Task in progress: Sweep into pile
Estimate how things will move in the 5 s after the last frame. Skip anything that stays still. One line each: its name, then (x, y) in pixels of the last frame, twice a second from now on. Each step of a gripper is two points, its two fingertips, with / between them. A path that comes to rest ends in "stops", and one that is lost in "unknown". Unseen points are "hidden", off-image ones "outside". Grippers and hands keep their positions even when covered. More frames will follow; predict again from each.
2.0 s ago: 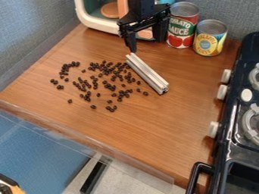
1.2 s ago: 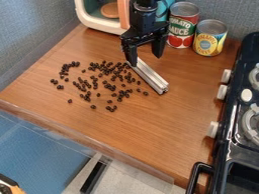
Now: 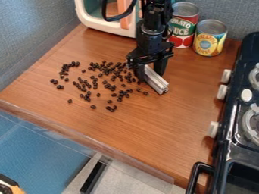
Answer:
silver aluminum bar: (147, 73) (146, 70) (143, 53) (118, 53) (91, 58) (67, 75) (52, 85) (64, 90) (64, 98) stops
black robot gripper: (141, 81)/(159, 76) (144, 77)/(157, 71) (140, 62)/(154, 56) (115, 60)/(128, 53) (88, 65)/(101, 58) (64, 83)/(78, 76) (49, 94)/(64, 86) (64, 97)/(76, 89) (63, 105)/(75, 97) stops

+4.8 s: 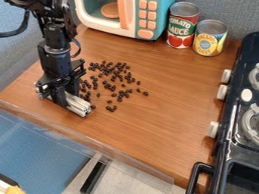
silver aluminum bar: (62, 99) (63, 99) (63, 101) (67, 96) (71, 92) (76, 84) (83, 75) (92, 66) (103, 56) (108, 61) (105, 82)
dark coffee beans: (101, 81) (101, 81) (101, 81) (101, 80) (102, 80) (103, 78) (105, 75) (106, 74) stops
black robot gripper: (63, 107)/(74, 98) (63, 107)/(74, 98) (64, 109)/(74, 100) (68, 104)/(78, 95) (73, 99)/(82, 91) (79, 92)/(87, 83) (86, 83)/(93, 74) (95, 73)/(102, 64) (106, 64)/(113, 54) (110, 69)/(118, 58) (106, 90)/(116, 79)

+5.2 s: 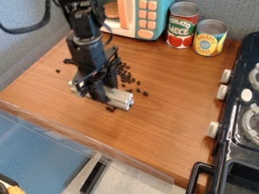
silver aluminum bar: (101, 94) (103, 105) (105, 110) (107, 106) (115, 94) (121, 82) (124, 73) (123, 66) (120, 59) (112, 56) (100, 60)
dark coffee beans: (107, 73) (107, 73) (107, 73) (107, 73) (108, 71) (109, 67) (109, 65) (108, 62) (107, 61) stops
black robot gripper: (103, 102)/(113, 91) (107, 114)/(114, 102) (110, 119)/(116, 107) (114, 114)/(119, 102) (121, 101)/(124, 90) (126, 89)/(129, 79) (129, 80)/(131, 70) (128, 73)/(130, 63) (126, 66)/(127, 55) (117, 64)/(120, 53) (104, 67)/(108, 56)

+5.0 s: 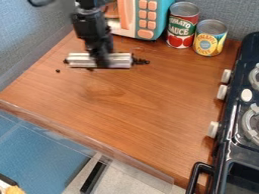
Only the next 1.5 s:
silver aluminum bar: (100, 60) (87, 65) (74, 69) (64, 73)
black robot gripper: (104, 67)/(108, 56) (91, 72)/(96, 62) (78, 77)/(85, 67) (68, 81)/(75, 71)

